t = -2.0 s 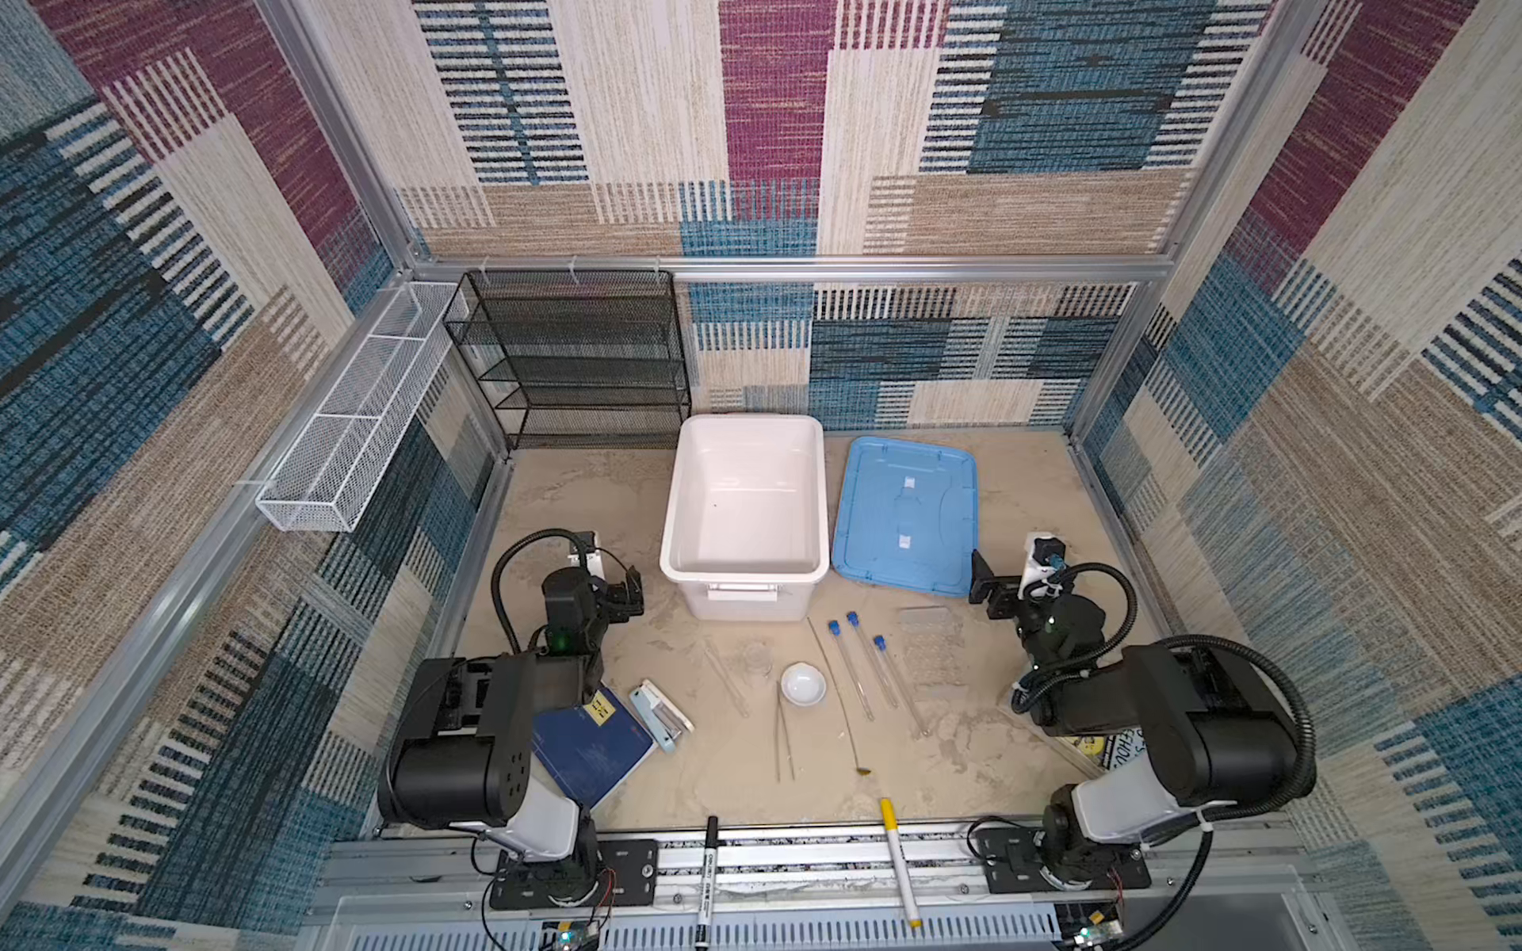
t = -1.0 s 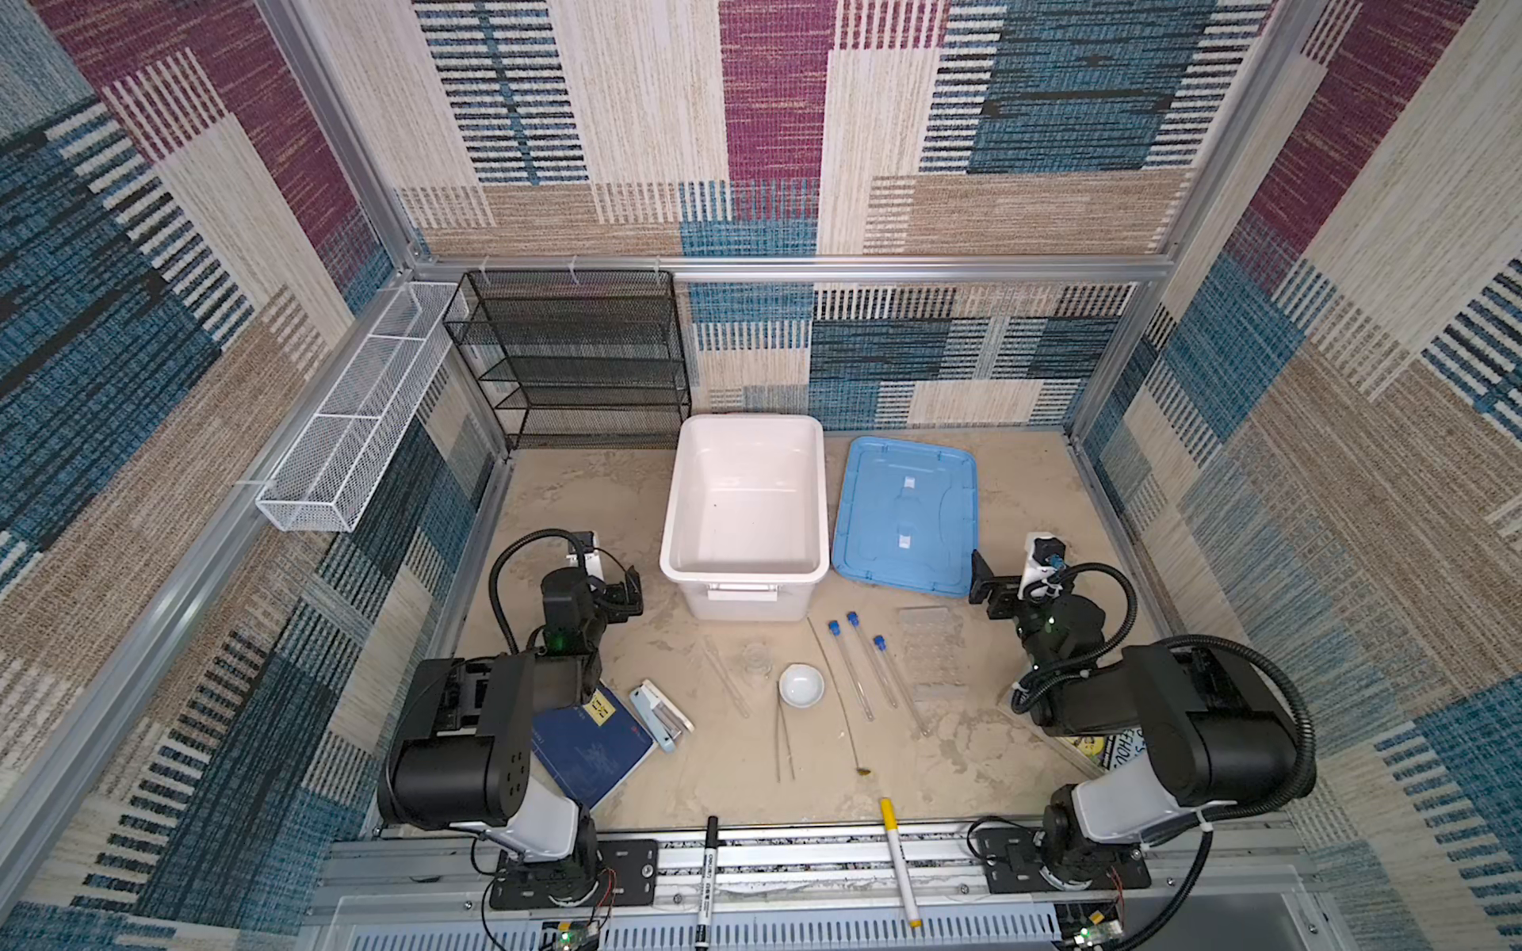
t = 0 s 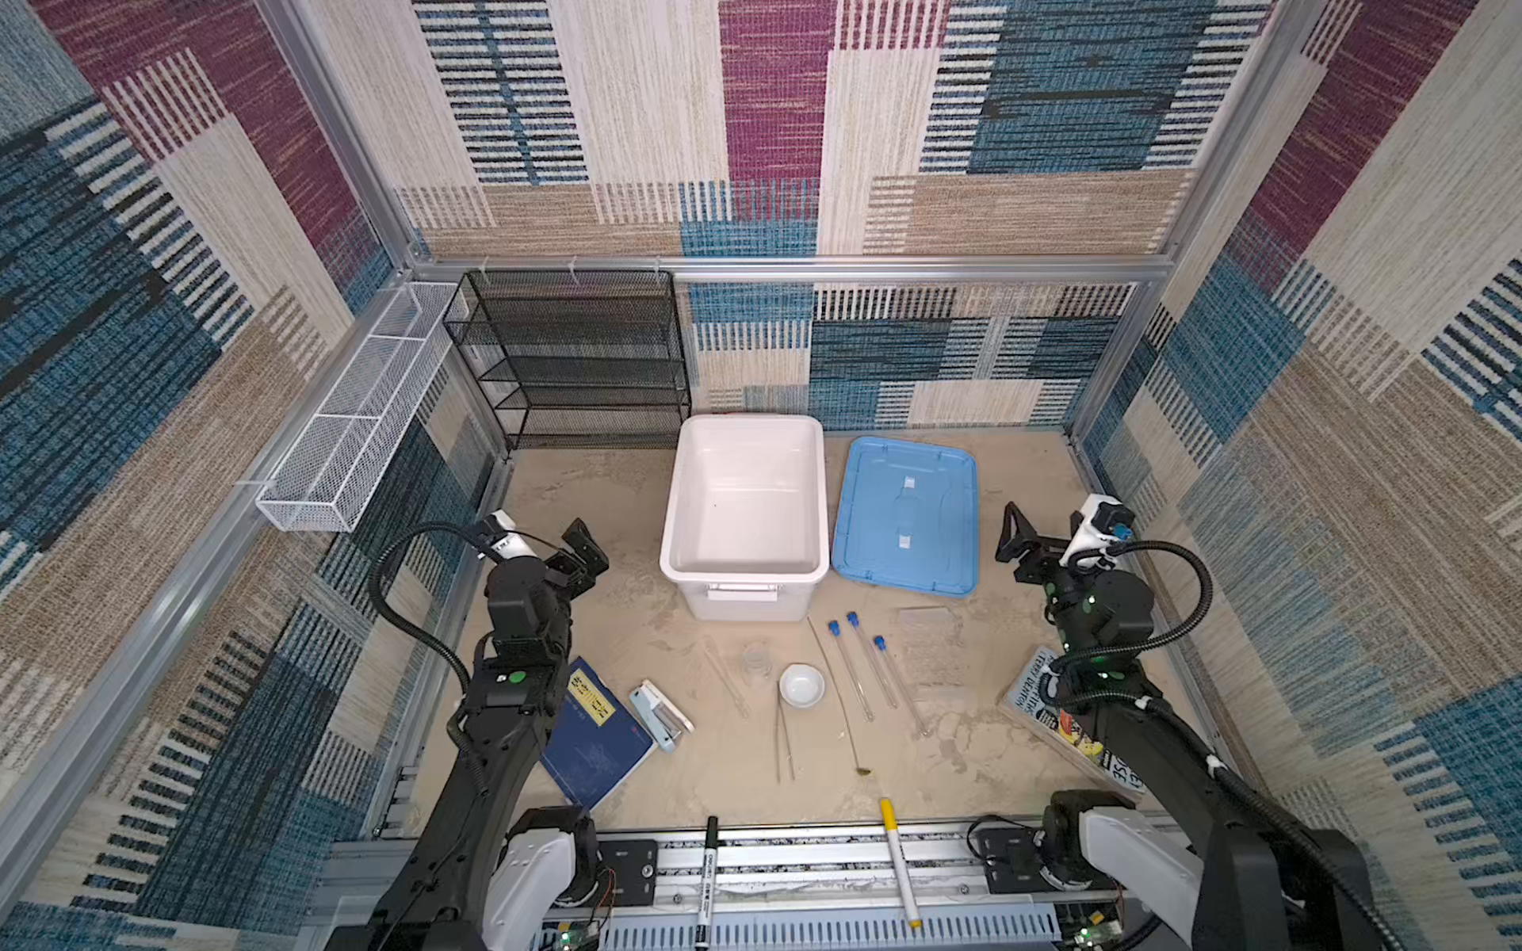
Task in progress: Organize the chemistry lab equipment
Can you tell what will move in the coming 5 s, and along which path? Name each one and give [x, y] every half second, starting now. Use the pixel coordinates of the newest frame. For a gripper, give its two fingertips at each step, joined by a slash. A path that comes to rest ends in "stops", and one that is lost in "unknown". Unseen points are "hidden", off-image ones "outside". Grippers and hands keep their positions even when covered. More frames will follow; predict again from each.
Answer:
test tube with blue cap: [851, 668] [851, 668] [851, 668] [851, 668] [851, 668] [856, 668] [864, 660] [883, 640] [897, 623] [905, 611] [909, 606]
robot's left gripper: [527, 557]/[581, 522] [705, 581]/[754, 563] [839, 627]/[882, 622] [857, 646]/[888, 643] [842, 657]/[865, 654] [848, 662]/[862, 660] [849, 659]/[858, 658] [876, 624]/[884, 625] [901, 597]/[909, 601] stops
robot's right gripper: [1010, 506]/[1071, 515] [959, 511]/[1008, 517] [926, 558]/[973, 561] [933, 568]/[982, 574] [939, 569]/[990, 575] [942, 568]/[994, 575] [955, 563]/[1010, 572] [950, 532]/[998, 542] [929, 527]/[965, 535] [896, 552]/[922, 558] [898, 560]/[911, 563]

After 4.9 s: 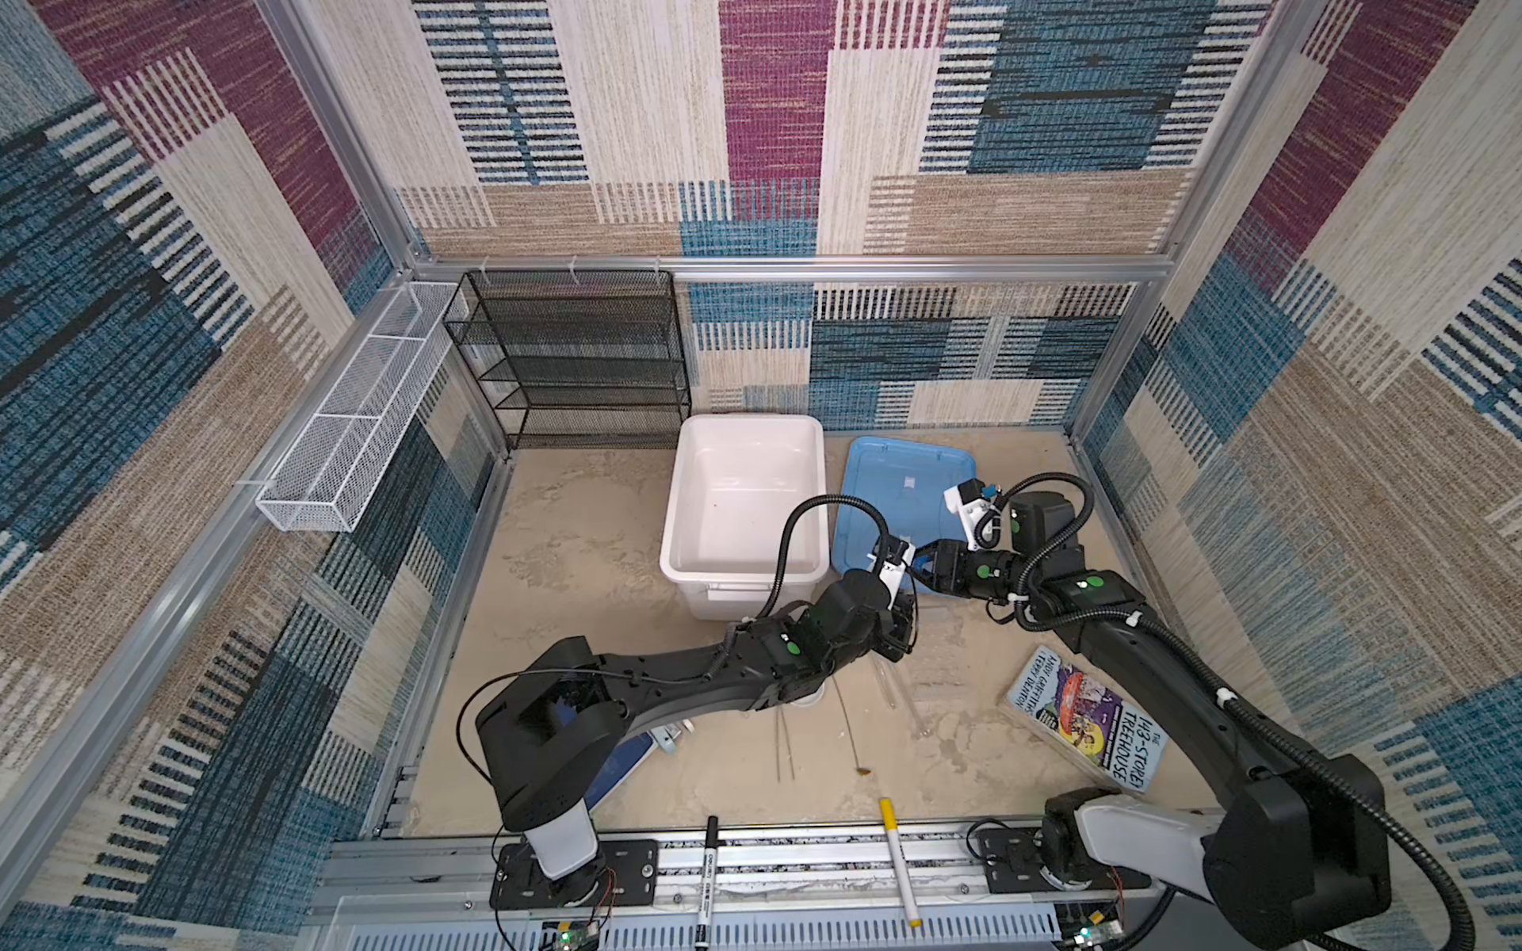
test tube with blue cap: [908, 606] [910, 606] [915, 604] [939, 592] [964, 590] [964, 591] [959, 593] stops
robot's left gripper: [905, 595]/[913, 600] [907, 596]/[915, 600] [900, 593]/[922, 605] [903, 564]/[959, 588] [907, 571]/[964, 587] [894, 583]/[953, 594] [884, 586]/[944, 597] [879, 591]/[939, 602] [874, 592]/[935, 602] [867, 592]/[928, 602] [858, 610]/[915, 608]
robot's right gripper: [898, 560]/[912, 564] [901, 560]/[910, 563] [905, 562]/[912, 563] [947, 544]/[956, 544] [974, 540]/[985, 539] [972, 546]/[982, 547] [970, 553]/[980, 554] [958, 553]/[969, 553] [953, 560]/[964, 560] [934, 560]/[974, 555] [941, 530]/[1004, 532]

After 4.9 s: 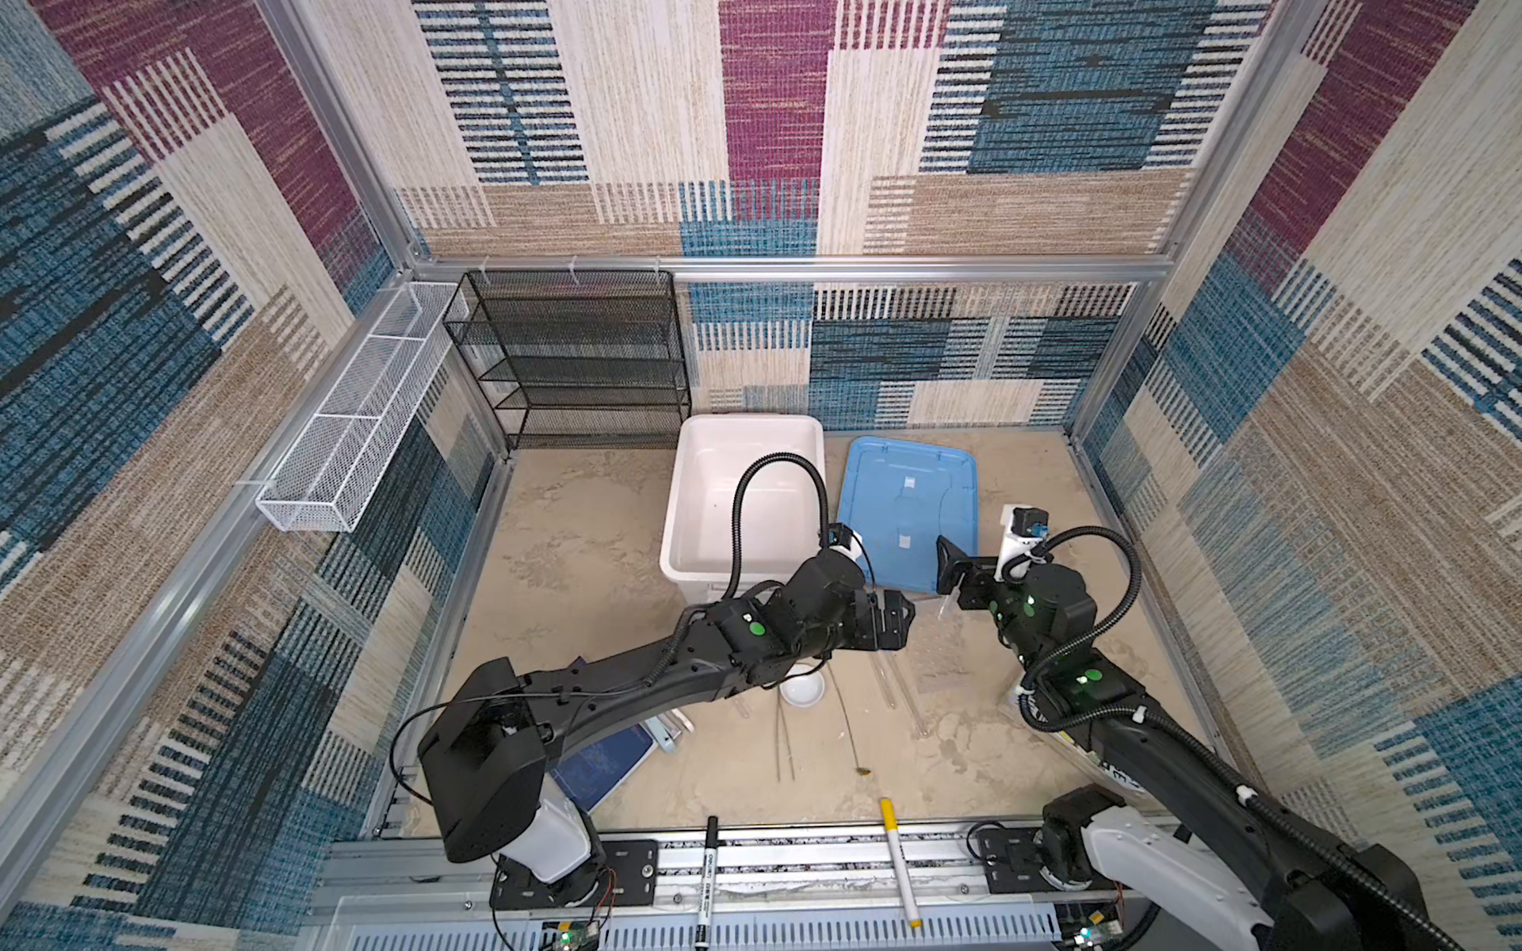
test tube with blue cap: [873, 659] [873, 659] [873, 659] [873, 659] [870, 660] [867, 659] [867, 641] [869, 615] [871, 598] [873, 588] [874, 586]
robot's left gripper: [851, 609]/[912, 609] [870, 642]/[915, 635] [859, 662]/[895, 658] [866, 657]/[894, 655] [864, 657]/[875, 657] [860, 651]/[867, 651] [864, 624]/[871, 624] [878, 592]/[885, 593] [883, 580]/[890, 583] stops
robot's right gripper: [940, 539]/[1003, 540] [947, 509]/[1012, 505] [938, 536]/[1001, 523] [947, 537]/[1012, 524] [954, 535]/[1019, 526] [951, 533]/[1017, 524] [931, 521]/[987, 519] [947, 487]/[998, 489] [896, 498]/[934, 490] [873, 519]/[901, 512] [873, 531]/[885, 529]

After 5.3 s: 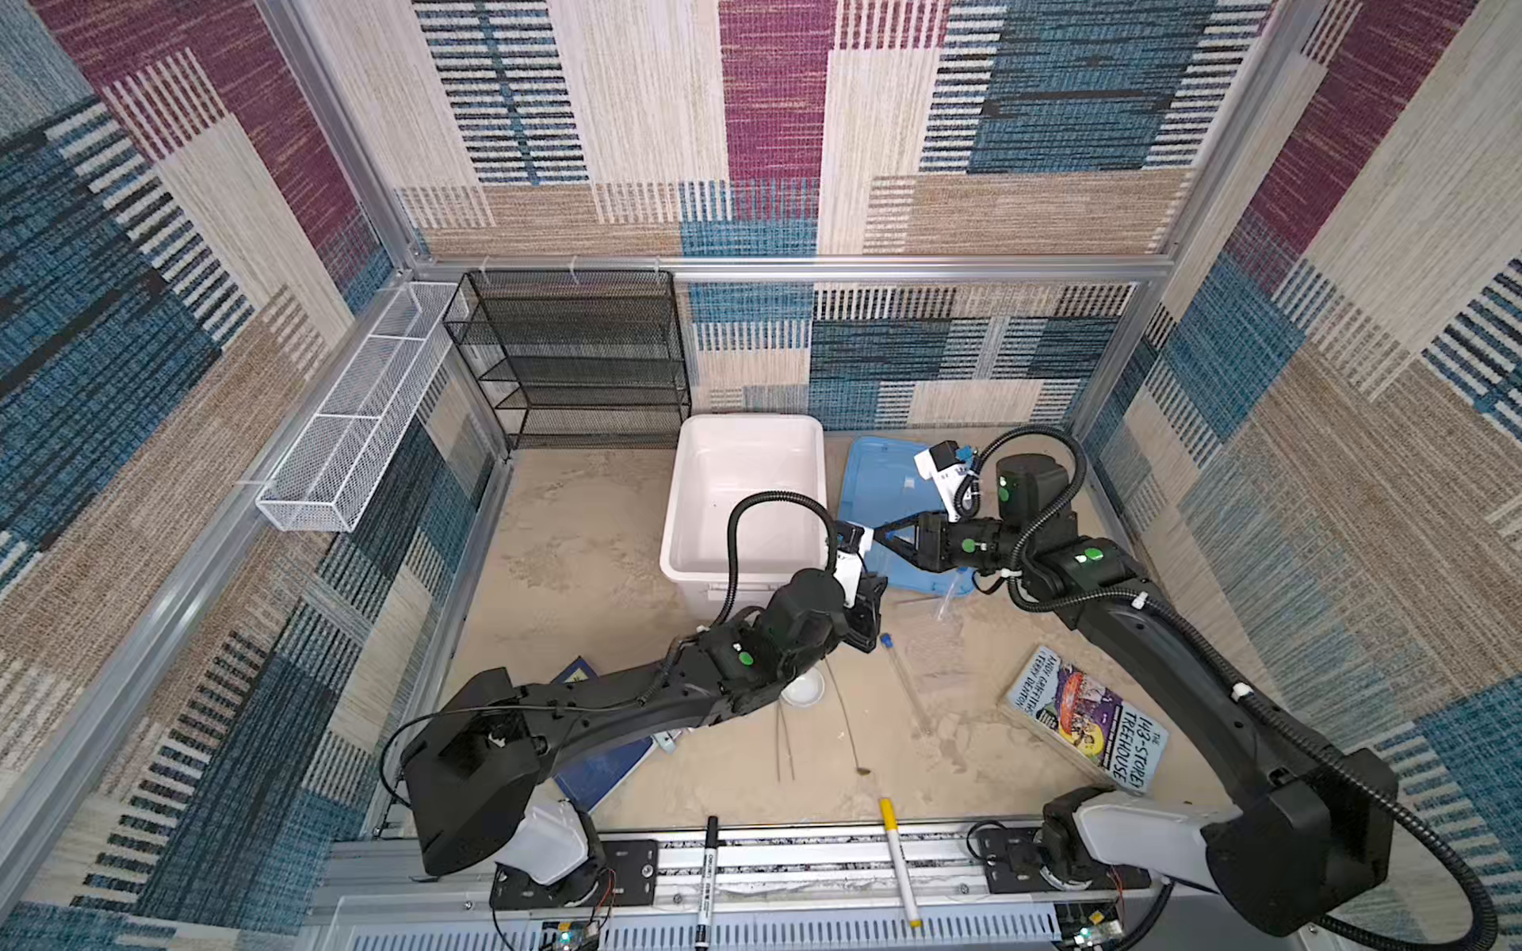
test tube with blue cap: [875, 585] [880, 584] [891, 584] [928, 593] [967, 603] [977, 614] [975, 616] [971, 614] stops
robot's left gripper: [879, 578]/[885, 581] [876, 580]/[885, 584] [849, 571]/[908, 597] [854, 564]/[912, 591] [873, 579]/[928, 608] [888, 588]/[941, 618] [892, 591]/[945, 621] [893, 592]/[946, 621] [892, 594]/[945, 623] [885, 592]/[938, 617] [880, 592]/[932, 613]
robot's right gripper: [874, 533]/[882, 532] [876, 536]/[882, 535] [895, 536]/[903, 533] [949, 542]/[959, 540] [996, 557]/[1008, 558] [993, 575]/[1004, 576] [990, 575]/[1001, 576] [986, 576]/[997, 577] [979, 574]/[990, 575] stops

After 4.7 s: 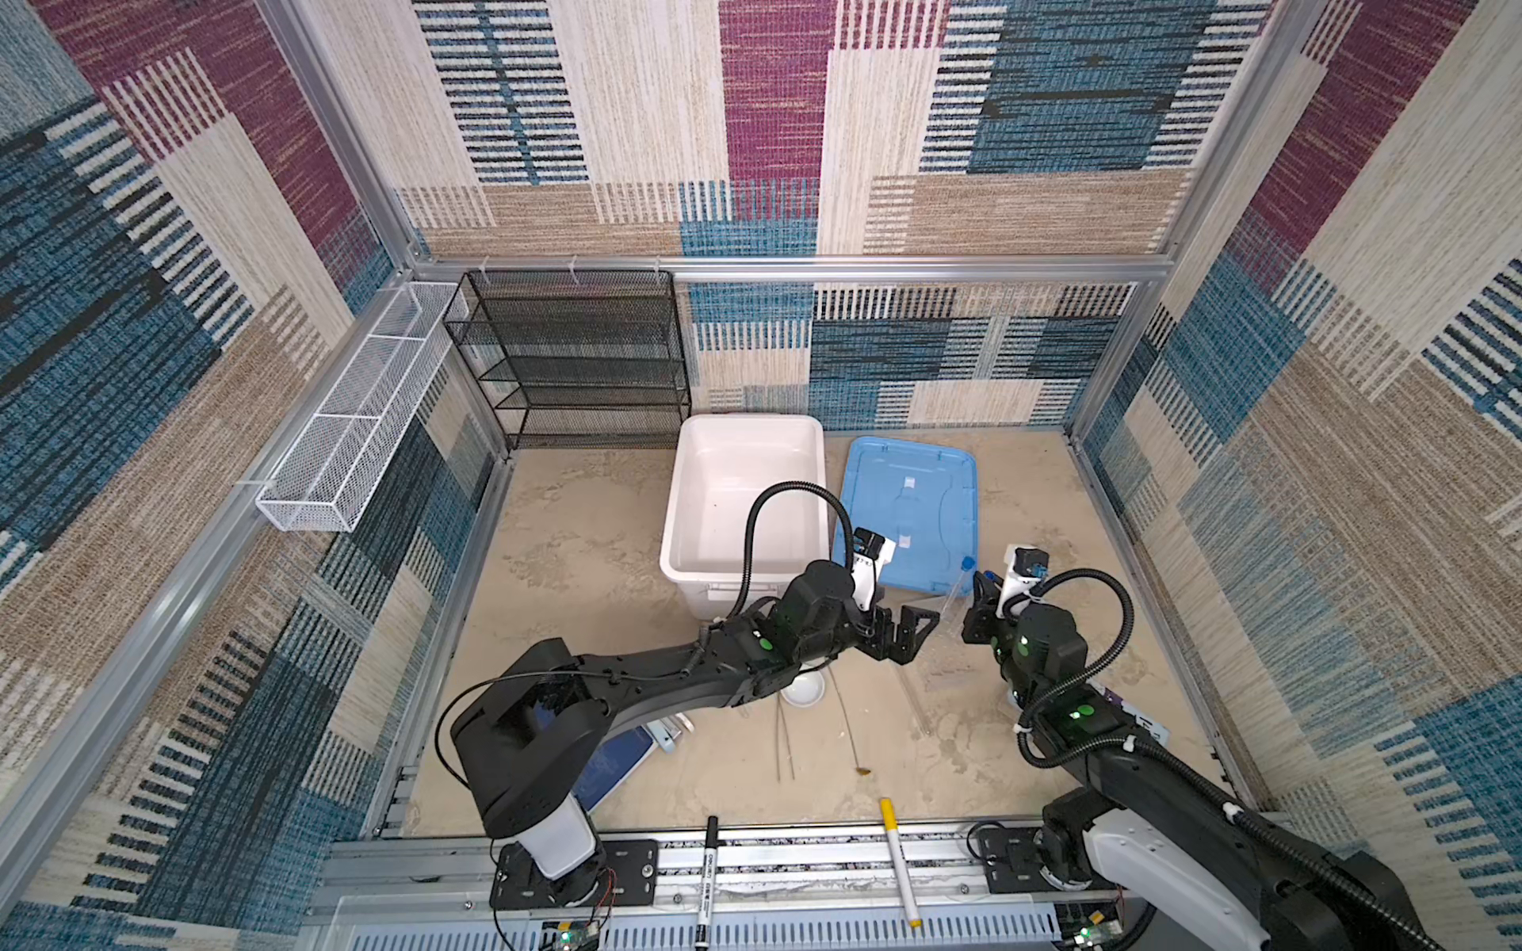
robot's left gripper: [885, 593]/[937, 617] [878, 592]/[929, 613] [878, 570]/[933, 591] [882, 580]/[934, 595] [893, 572]/[935, 580] [904, 534]/[944, 540] [880, 594]/[910, 601] [891, 646]/[923, 656] [895, 646]/[927, 652] [889, 656]/[920, 662] [888, 660]/[911, 667]
robot's right gripper: [977, 576]/[988, 576] [969, 577]/[994, 578] [976, 559]/[1040, 572] [988, 525]/[1051, 544] [990, 522]/[1059, 537] [960, 520]/[1028, 526] [977, 531]/[1042, 547] [987, 574]/[1040, 587] [982, 590]/[1037, 602] stops

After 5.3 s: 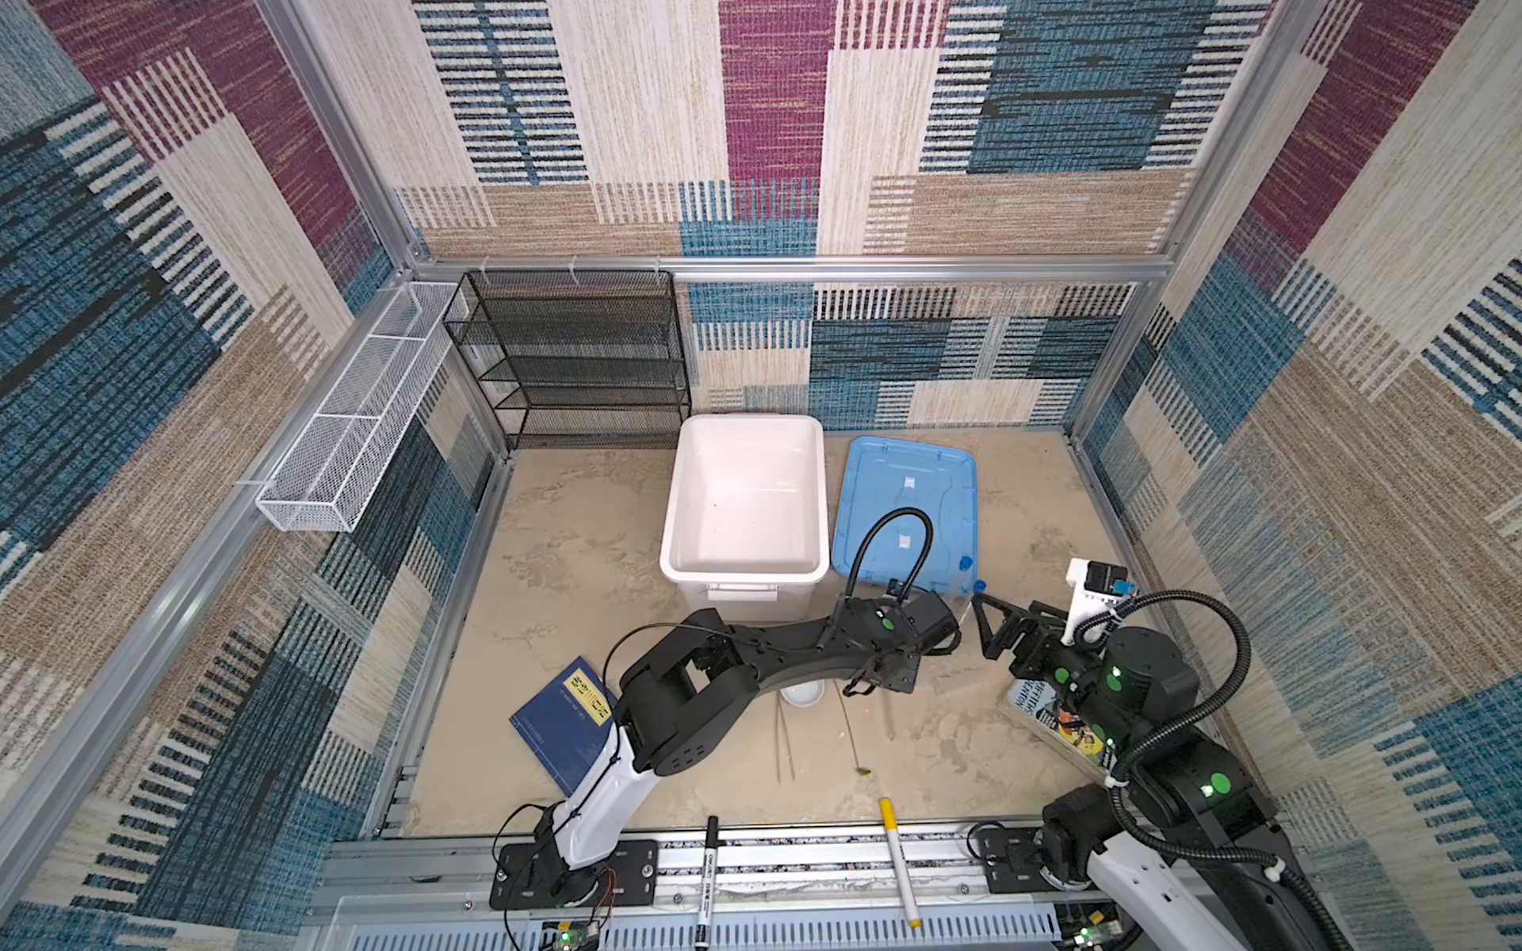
test tube with blue cap: [885, 687] [872, 689] [863, 687] [866, 675] [876, 658] [885, 642] [882, 635] [880, 628] [882, 629] [888, 631] [902, 632]
robot's left gripper: [874, 663]/[892, 669] [862, 675]/[879, 682] [864, 688]/[876, 693] [866, 683]/[876, 688] [861, 678]/[869, 681] [884, 643]/[892, 647] [879, 629]/[886, 633] [882, 625]/[890, 630] [883, 630]/[891, 635] [887, 631]/[894, 635] [881, 628]/[909, 645]
robot's right gripper: [975, 596]/[1029, 605] [973, 596]/[1028, 606] [974, 595]/[1030, 605] [971, 594]/[1027, 606] [975, 592]/[1030, 605] [949, 543]/[1002, 549] [898, 567]/[931, 569] [887, 578]/[907, 581] stops

